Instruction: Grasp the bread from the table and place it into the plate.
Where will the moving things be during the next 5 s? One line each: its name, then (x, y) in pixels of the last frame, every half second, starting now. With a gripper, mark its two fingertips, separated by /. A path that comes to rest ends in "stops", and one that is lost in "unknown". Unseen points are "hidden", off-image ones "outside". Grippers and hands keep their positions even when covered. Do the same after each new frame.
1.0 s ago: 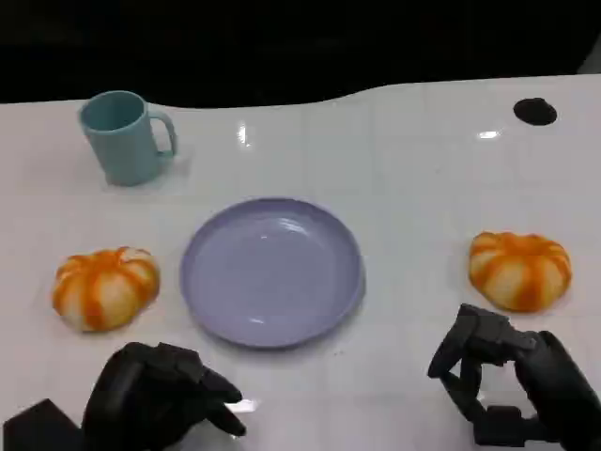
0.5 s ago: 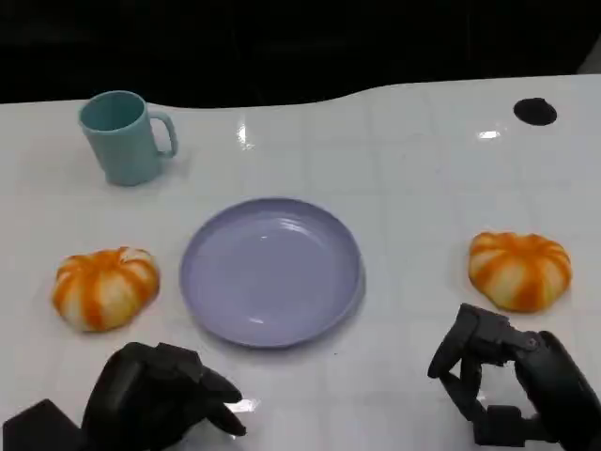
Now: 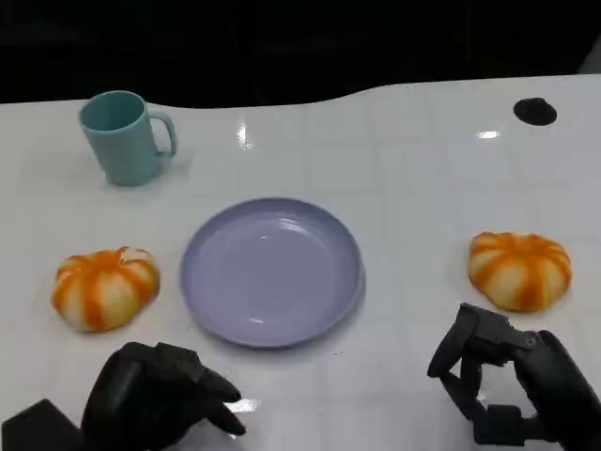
orange striped bread roll: (519, 271) (519, 271) (519, 271) (519, 271) (519, 271) (519, 269) (515, 264) (502, 262) (463, 245) (400, 240) (338, 252)
right gripper: (442, 375)/(430, 374) (439, 363)/(417, 342) (470, 339)/(438, 286) (497, 319)/(459, 233) (511, 313)/(472, 228) (517, 316)/(486, 241) (514, 306)/(491, 238) (502, 297)/(477, 242) (469, 288)/(439, 233) (412, 288)/(378, 233) (352, 297)/(317, 243)

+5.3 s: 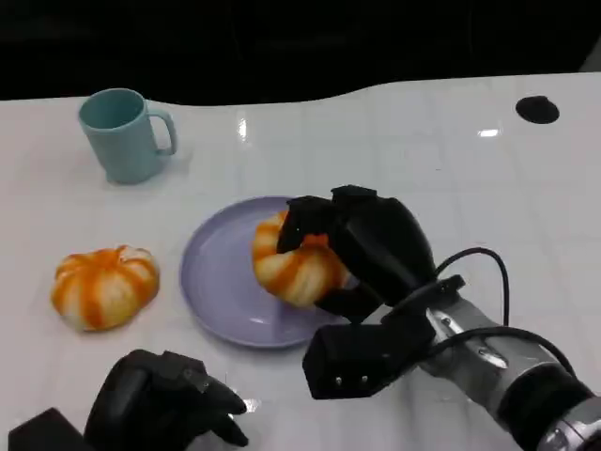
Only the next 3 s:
orange striped bread roll: (300, 258) (270, 280) (252, 293) stops
right gripper: (316, 302)/(281, 249) (297, 298)/(259, 227) (290, 299)/(254, 214) (321, 299)/(295, 224) (383, 318)/(367, 284) (424, 349)/(410, 340) (442, 376)/(427, 372)

